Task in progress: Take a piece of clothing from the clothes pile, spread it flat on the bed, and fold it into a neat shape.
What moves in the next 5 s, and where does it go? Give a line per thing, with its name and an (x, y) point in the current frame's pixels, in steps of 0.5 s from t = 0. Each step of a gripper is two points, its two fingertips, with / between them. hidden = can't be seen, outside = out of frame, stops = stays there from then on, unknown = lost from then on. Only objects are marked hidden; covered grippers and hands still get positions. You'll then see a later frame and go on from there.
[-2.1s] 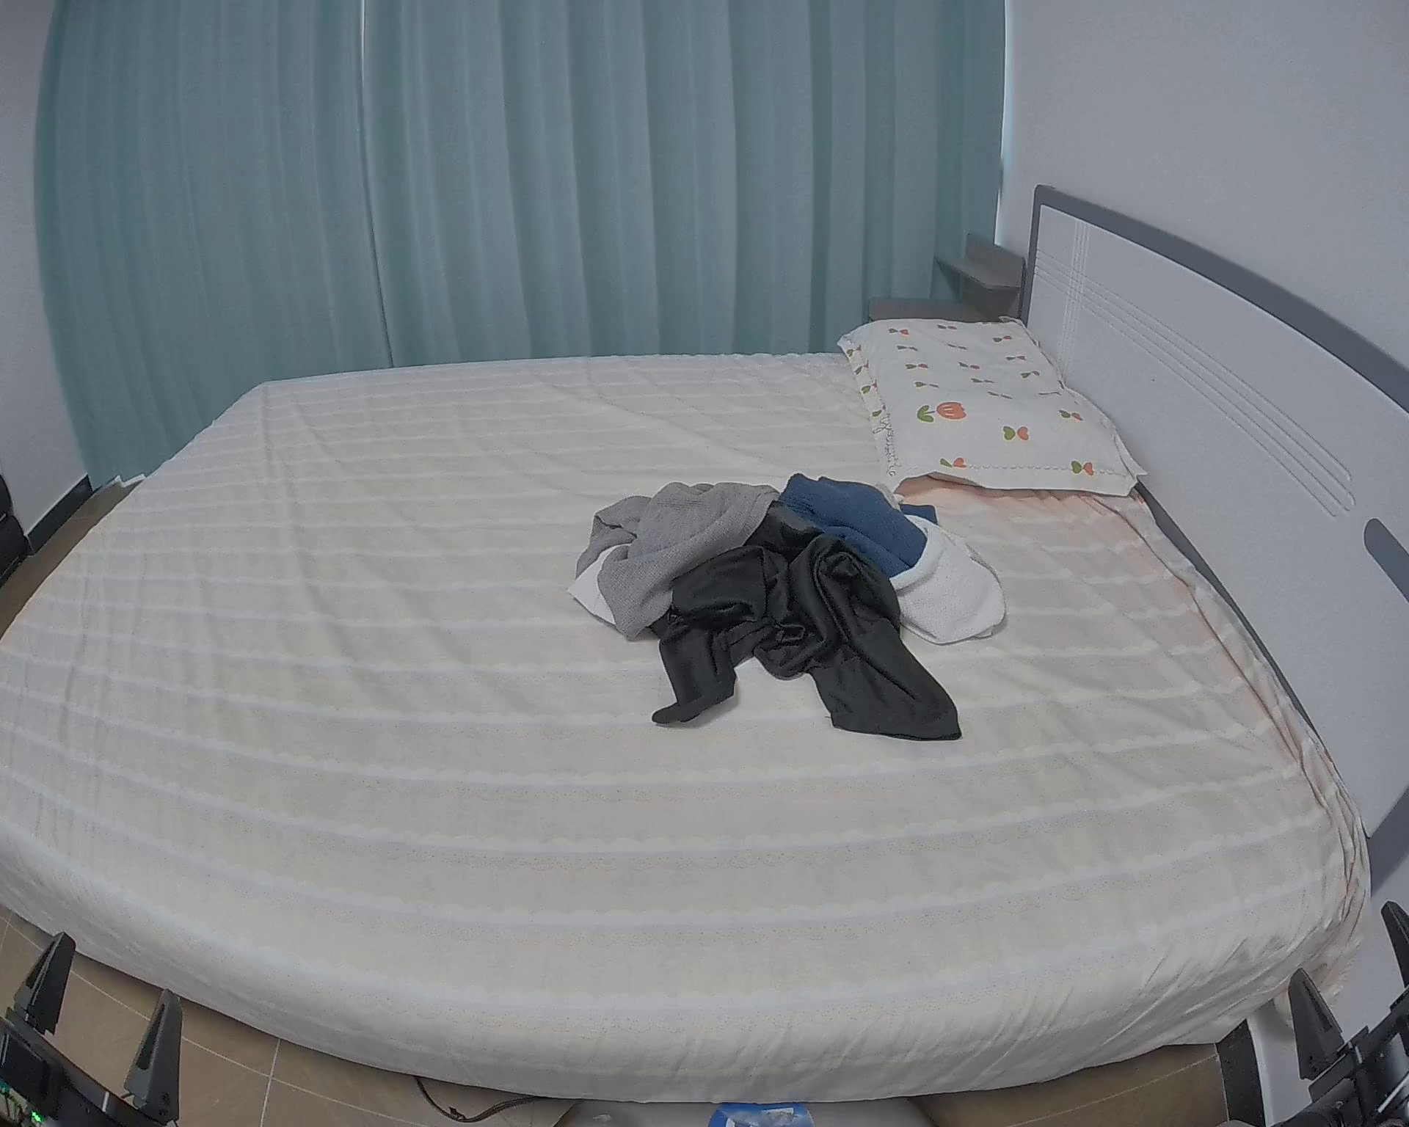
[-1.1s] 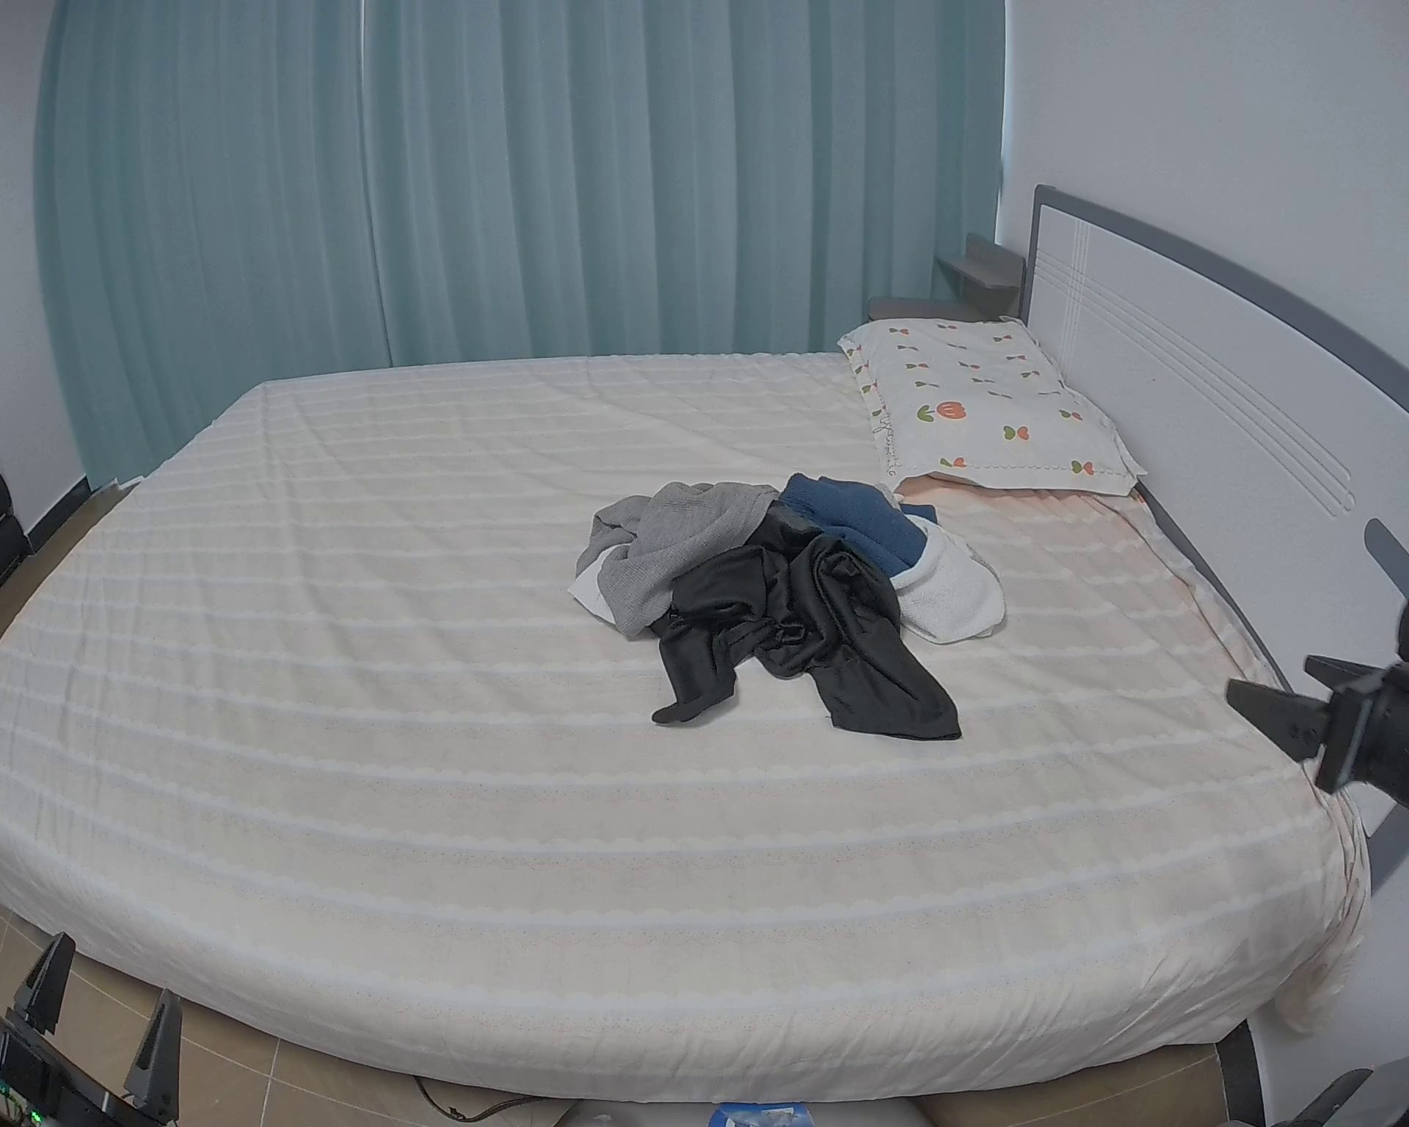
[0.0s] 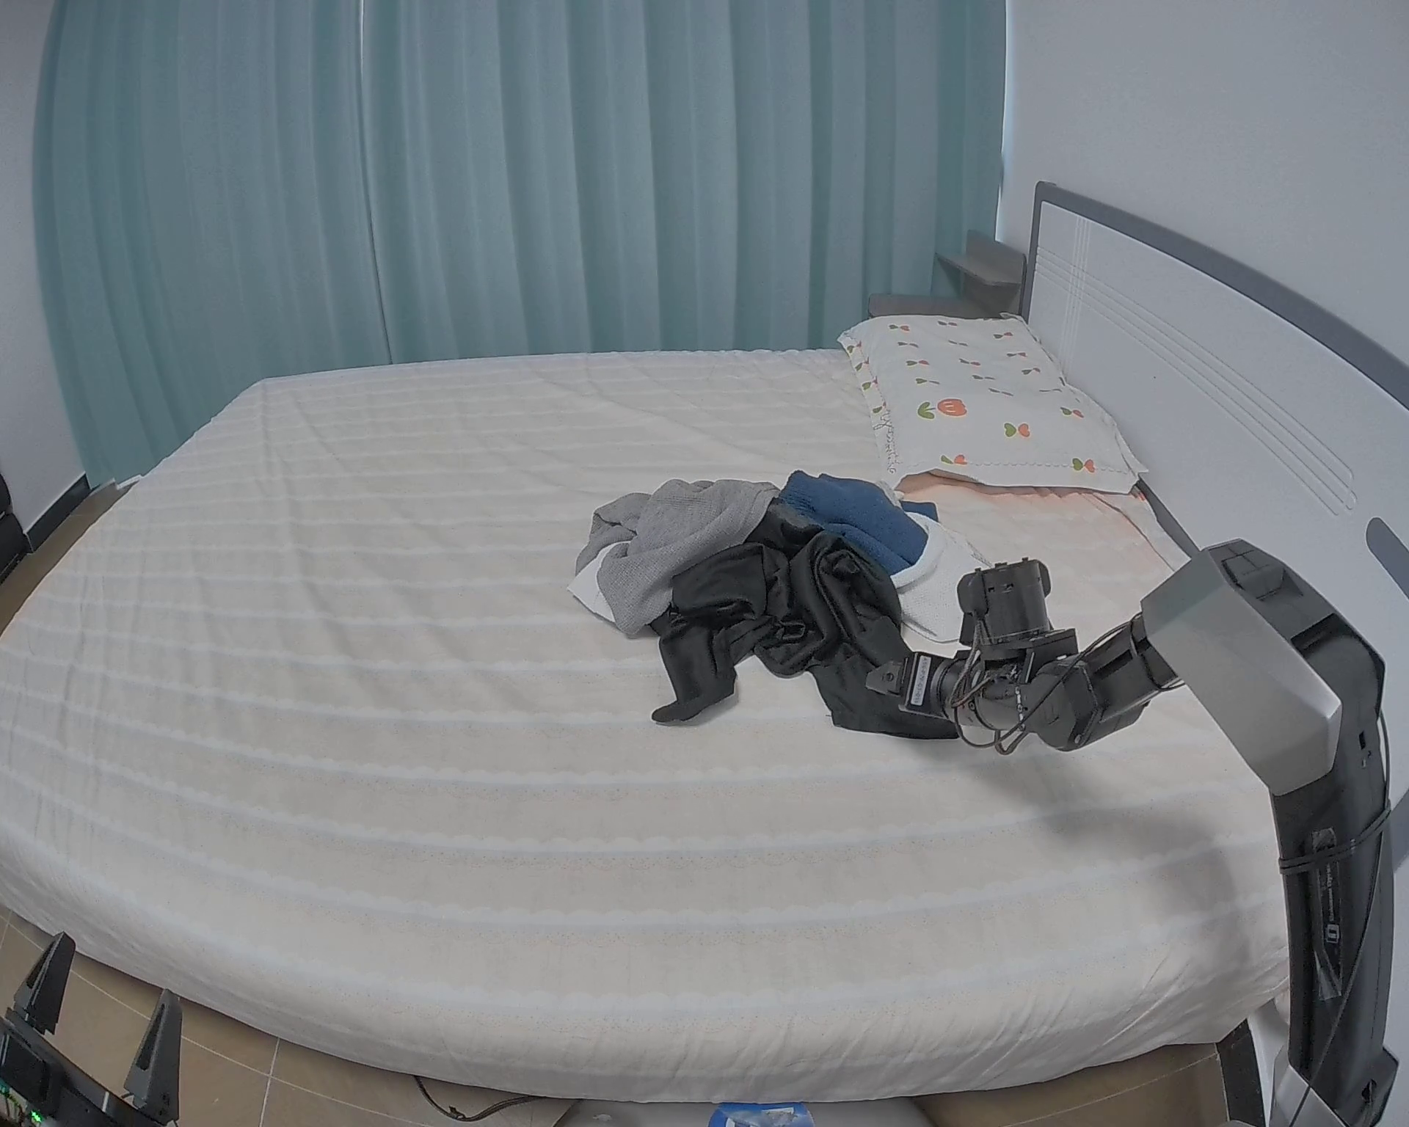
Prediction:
black T-shirt: (801, 625) (801, 625) (801, 625) (803, 630) (831, 644) (876, 661) (917, 669) (939, 665) stops
robot's left gripper: (72, 939)/(171, 995) (72, 939)/(171, 995) (72, 939)/(171, 995) (72, 939)/(171, 995) (73, 939)/(173, 997) (48, 913)/(134, 964) (98, 779)/(185, 822) (337, 744)/(452, 776) (594, 781)/(712, 808) (666, 801)/(773, 826) (690, 791)/(787, 808)
robot's right gripper: (880, 669)/(961, 689) (887, 689)/(967, 705) (904, 700)/(927, 705) (903, 722)/(908, 723) (946, 699)/(950, 701) (1043, 573)/(1046, 576) (1102, 473)/(1103, 477) (1124, 411)/(1123, 416) (1110, 414)/(1110, 420) (1089, 405)/(1090, 411) (1092, 385)/(1093, 391)

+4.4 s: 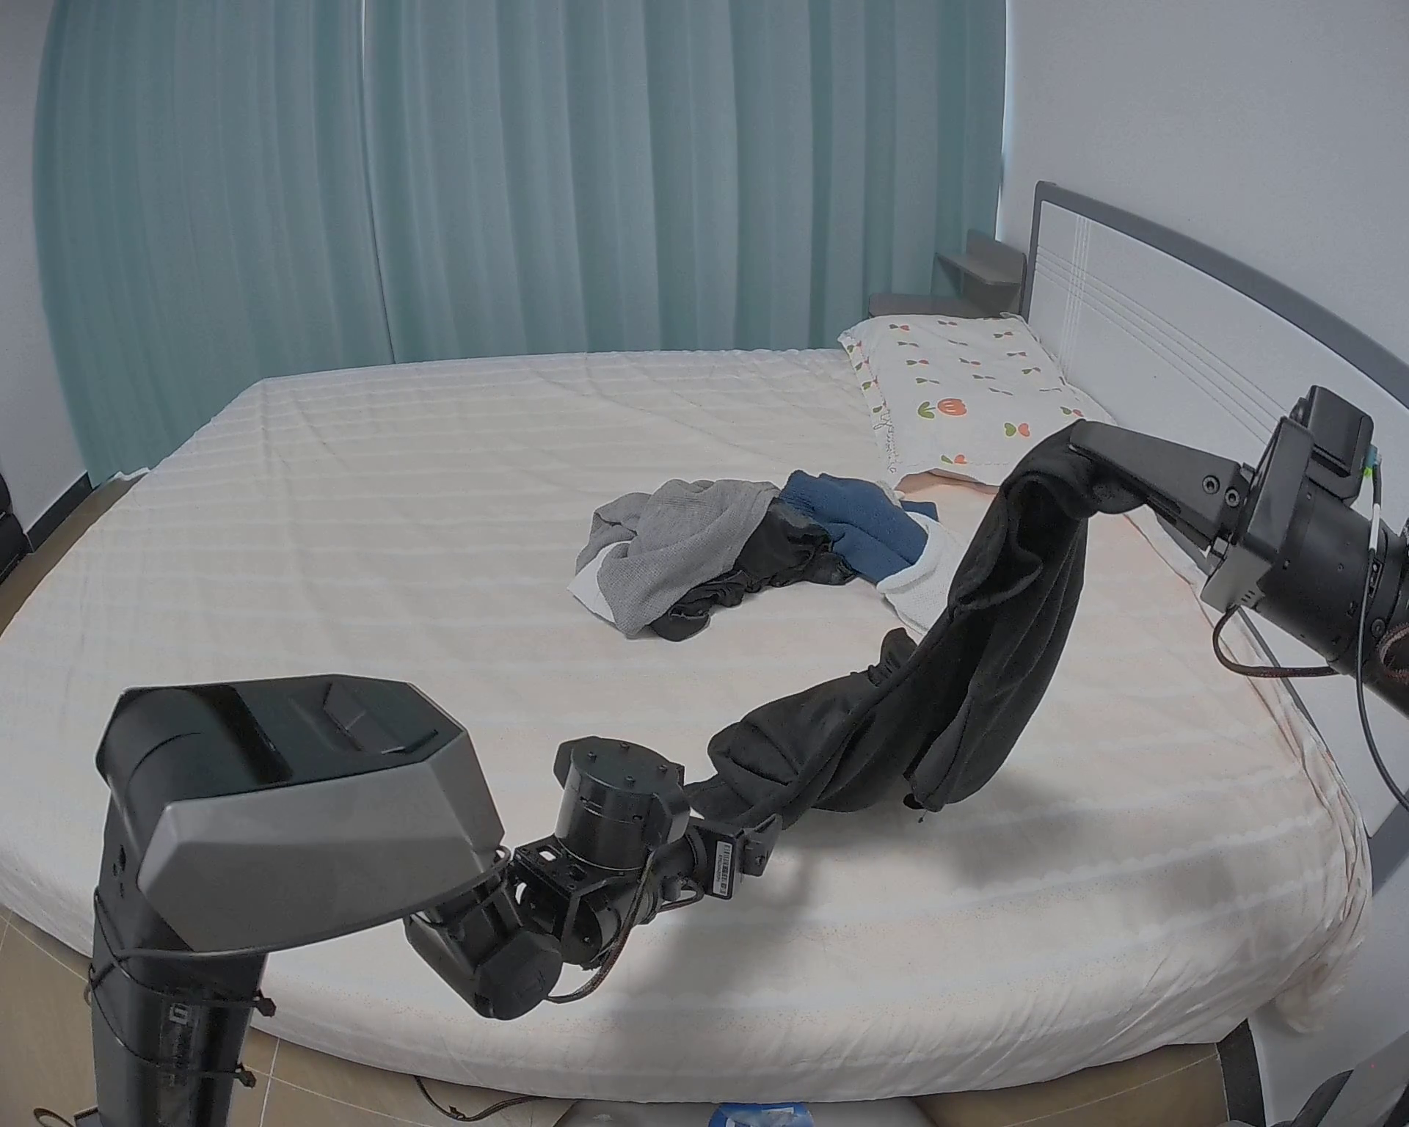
black T-shirt: (933, 667) (933, 668) (933, 669) (883, 703) (833, 737) (806, 747) (787, 748) (805, 752) (817, 746) (823, 744) (830, 744)
robot's left gripper: (660, 794)/(770, 819) (687, 793)/(791, 814) (706, 764)/(712, 764) (590, 554)/(597, 551) (539, 617)/(545, 613) (541, 711)/(547, 707) (516, 700)/(521, 695) (493, 686)/(499, 681) (485, 680)/(490, 676) (479, 677)/(484, 672) (475, 675)/(480, 669)
robot's right gripper: (1090, 413)/(1091, 418) (1092, 386)/(1092, 392) (1092, 398)/(1093, 404) (1108, 284)/(1110, 290) (1060, 506)/(1063, 510) (1026, 611)/(1029, 615) (1008, 629)/(1012, 632) (995, 619)/(999, 623) (1005, 595)/(1008, 599) (1016, 566)/(1019, 570) (1030, 557)/(1032, 561)

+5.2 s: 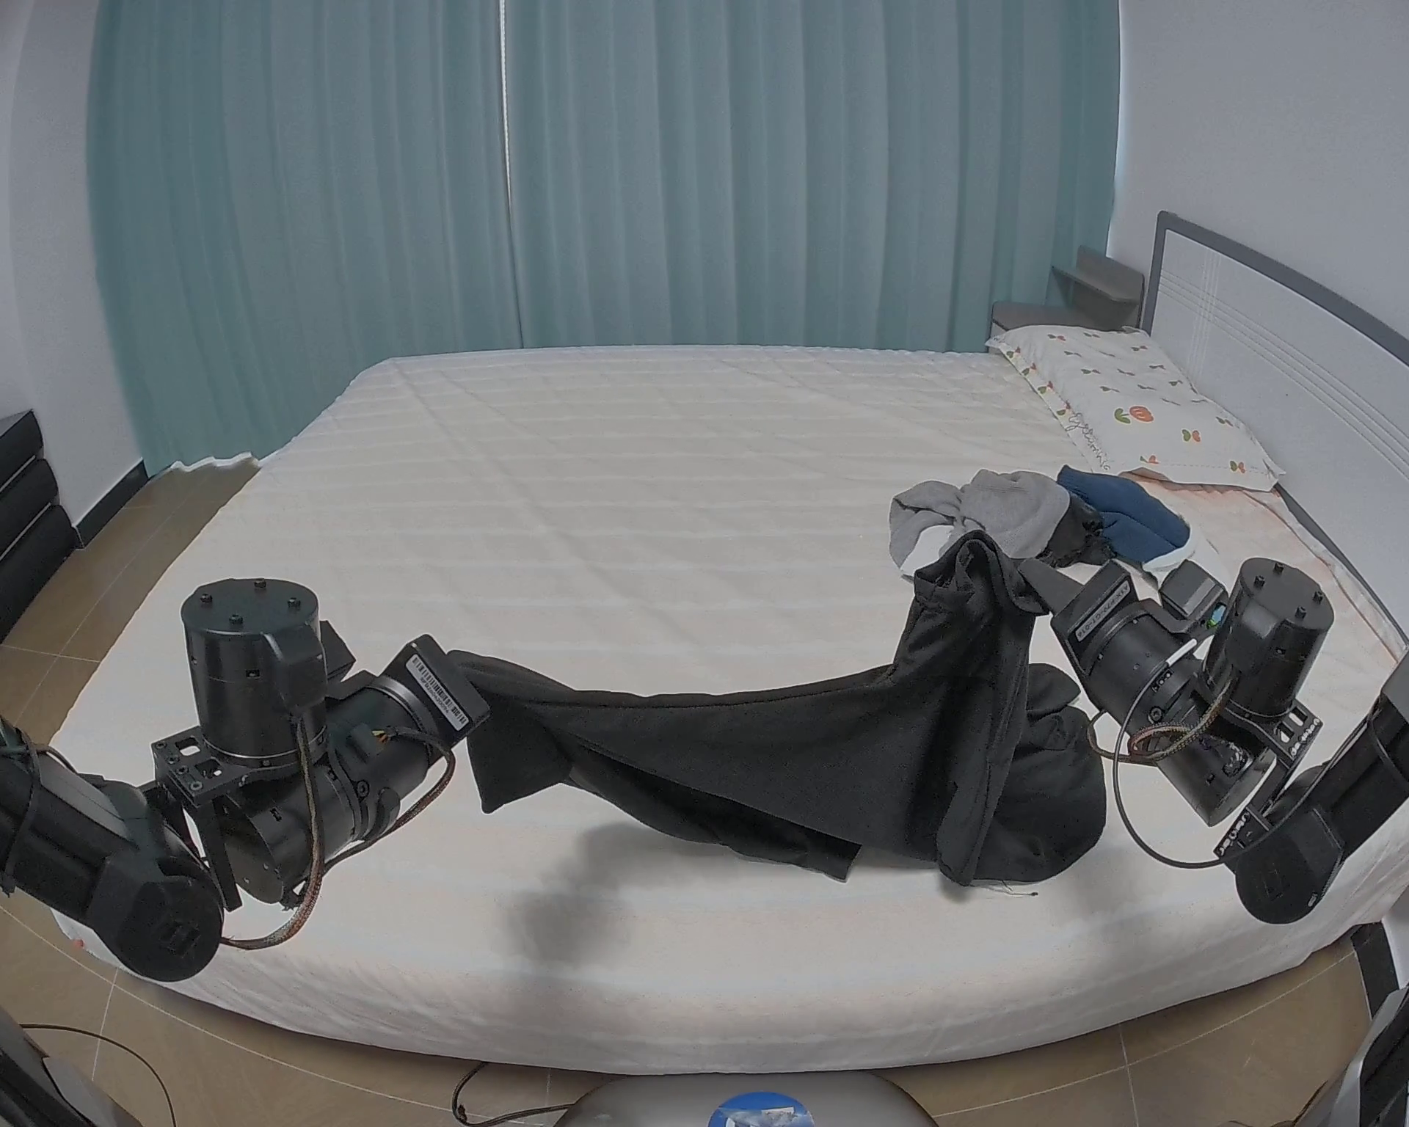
black T-shirt: (832, 744) (834, 709) (835, 674) (837, 638) (826, 587) (808, 650) (788, 741) (759, 803) (751, 818) stops
robot's left gripper: (476, 677)/(481, 672) (481, 679)/(487, 674) (495, 691)/(501, 686) (447, 598)/(452, 591) (418, 406)/(424, 398) (500, 444)/(505, 438) (557, 546)/(561, 541) (551, 650)/(591, 604) (472, 657)/(530, 589) (495, 750)/(562, 687) (456, 796)/(525, 727)
robot's right gripper: (1032, 557)/(1035, 562) (1039, 546)/(1041, 551) (1088, 523)/(1091, 527) (1262, 351)/(1263, 358) (1273, 177)/(1276, 185) (1130, 275)/(1133, 280) (1016, 382)/(1019, 386) (940, 515)/(983, 546) (985, 579)/(1046, 626) (983, 643)/(1045, 687) (986, 674)/(1045, 721)

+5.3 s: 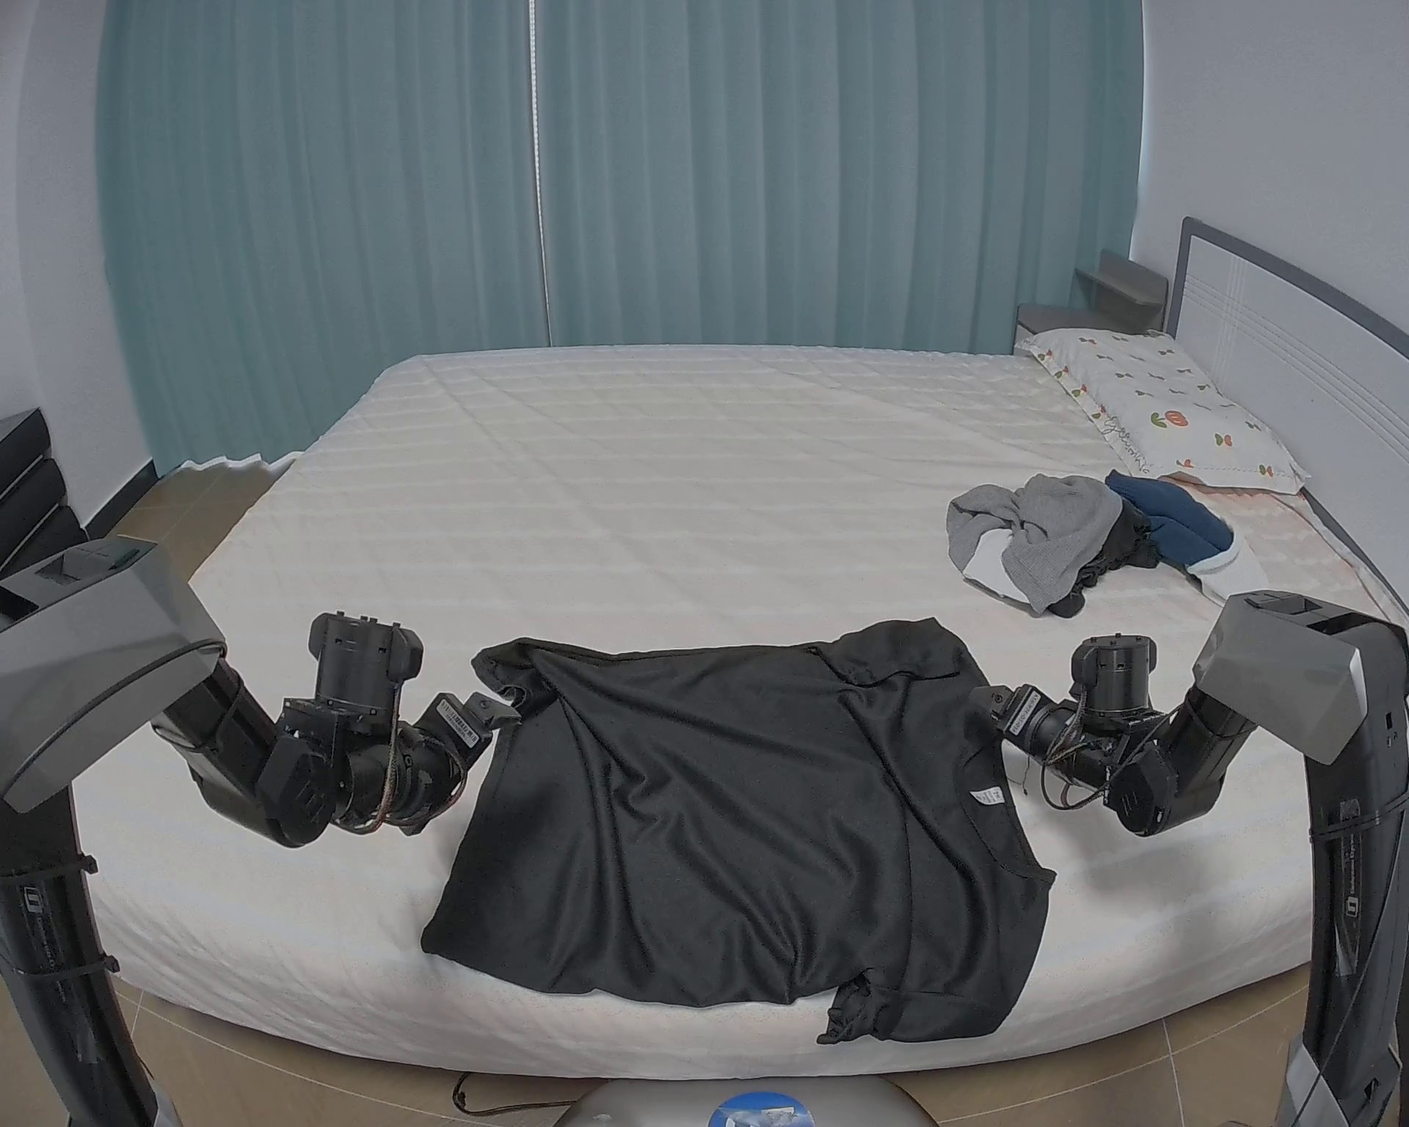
black T-shirt: (751, 819) (751, 819) (751, 812) (748, 797) (744, 799) (744, 799) (744, 799) (740, 781) stops
robot's left gripper: (451, 797)/(513, 721) (430, 817)/(486, 738) (424, 824)/(480, 745) (424, 838)/(482, 762) (424, 842)/(482, 766) (424, 846)/(481, 770) (423, 851)/(481, 774) (415, 873)/(483, 808) (422, 892)/(494, 830) (426, 905)/(501, 846) (427, 907)/(504, 849)
robot's right gripper: (980, 686)/(1038, 732) (968, 680)/(1014, 716) (994, 618)/(997, 620) (993, 556)/(996, 558) (972, 610)/(1029, 651) (983, 662)/(1042, 714) (977, 748)/(1038, 806) (976, 775)/(1044, 821) (974, 763)/(1054, 799) (967, 817)/(1044, 860) (954, 840)/(1032, 880)

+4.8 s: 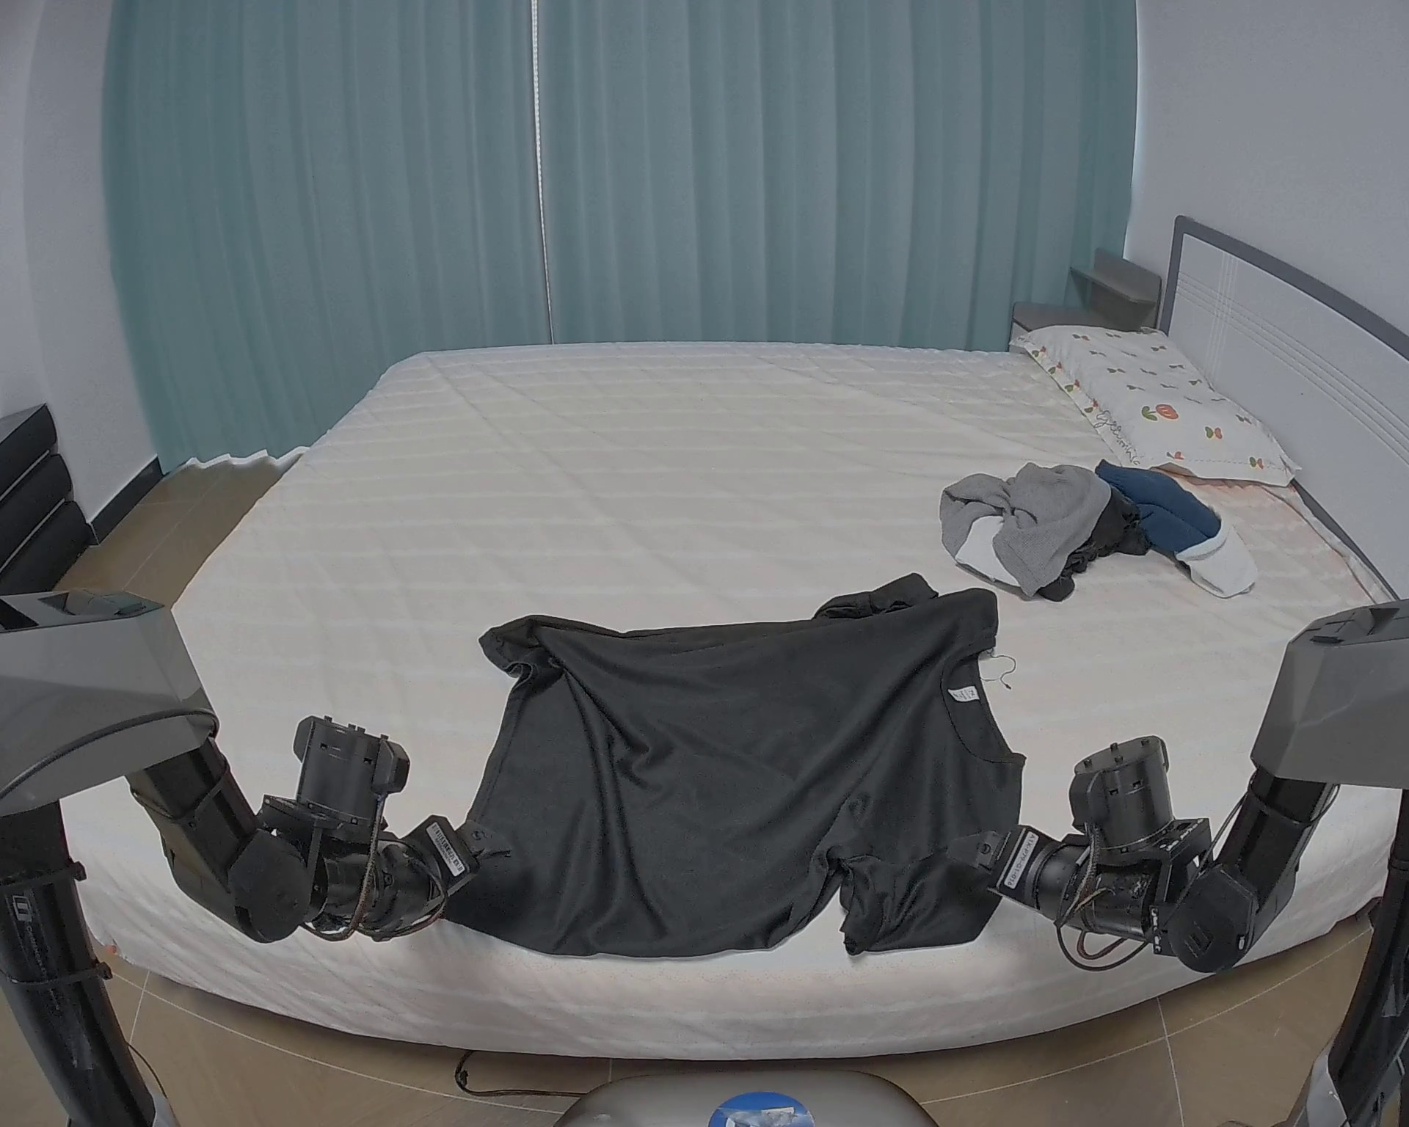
black T-shirt: (740, 773) (740, 773) (740, 773) (740, 773) (740, 773) (740, 773) (740, 773) (740, 773) (740, 770) (740, 764) (735, 744)
robot's left gripper: (426, 907)/(503, 849) (428, 911)/(505, 854) (421, 920)/(502, 869) (456, 896)/(478, 882) (440, 883)/(444, 880) (432, 883)/(437, 880) (422, 905)/(502, 858) (464, 907)/(488, 895) (450, 879)/(455, 876) (441, 869)/(446, 866) (415, 841)/(420, 837)
robot's right gripper: (958, 837)/(1036, 878) (958, 824)/(1038, 858) (942, 795)/(1020, 829) (950, 830)/(1029, 861) (946, 818)/(1023, 852) (968, 805)/(1040, 843) (976, 811)/(1046, 849) (975, 816)/(1045, 853) (974, 805)/(1027, 834) (995, 759)/(999, 761) (988, 685)/(992, 687)

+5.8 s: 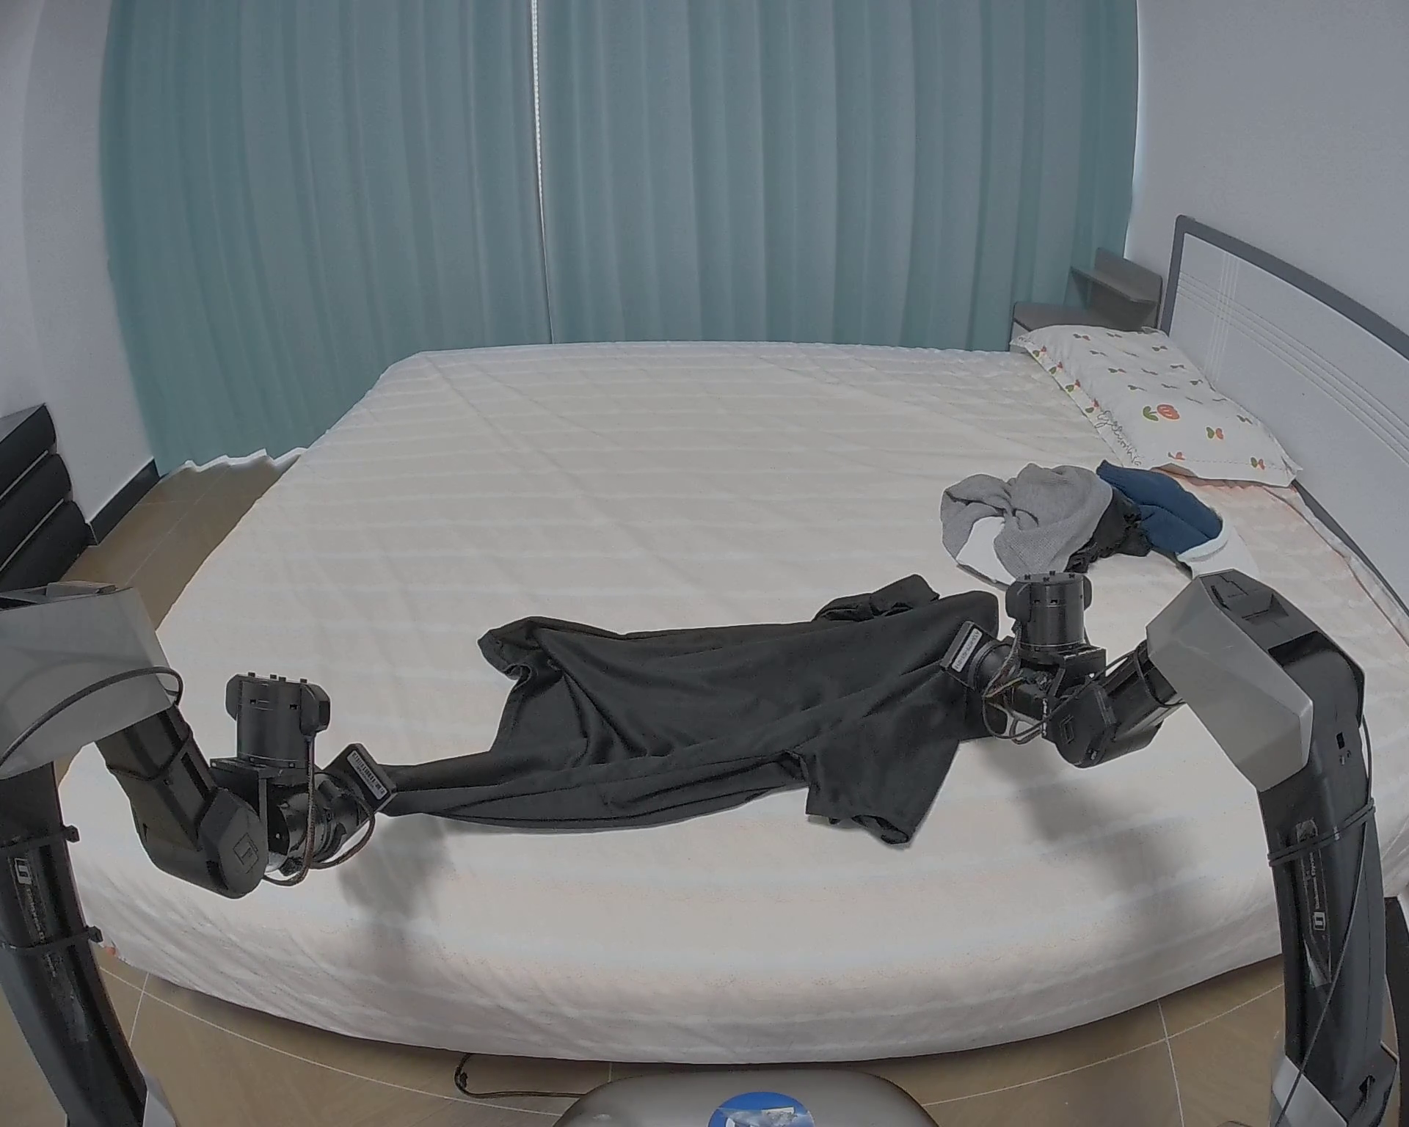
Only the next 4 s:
black T-shirt: (726, 713) (726, 713) (723, 711) (718, 710) (713, 709) (714, 714) (717, 740) (728, 778) (738, 807)
robot's left gripper: (370, 797)/(374, 794) (368, 801)/(372, 797) (355, 792)/(358, 788) (328, 768)/(331, 764) (319, 770)/(322, 766) (321, 779)/(324, 776) (333, 802)/(336, 798) (361, 889)/(366, 887) (370, 957)/(376, 957)
robot's right gripper: (958, 647)/(962, 649) (935, 631)/(978, 661) (934, 655)/(997, 697) (876, 729)/(947, 760) (838, 747)/(912, 776) (860, 769)/(868, 771) (939, 808)/(943, 809) (1062, 877)/(1066, 878) (1088, 966)/(1093, 965)

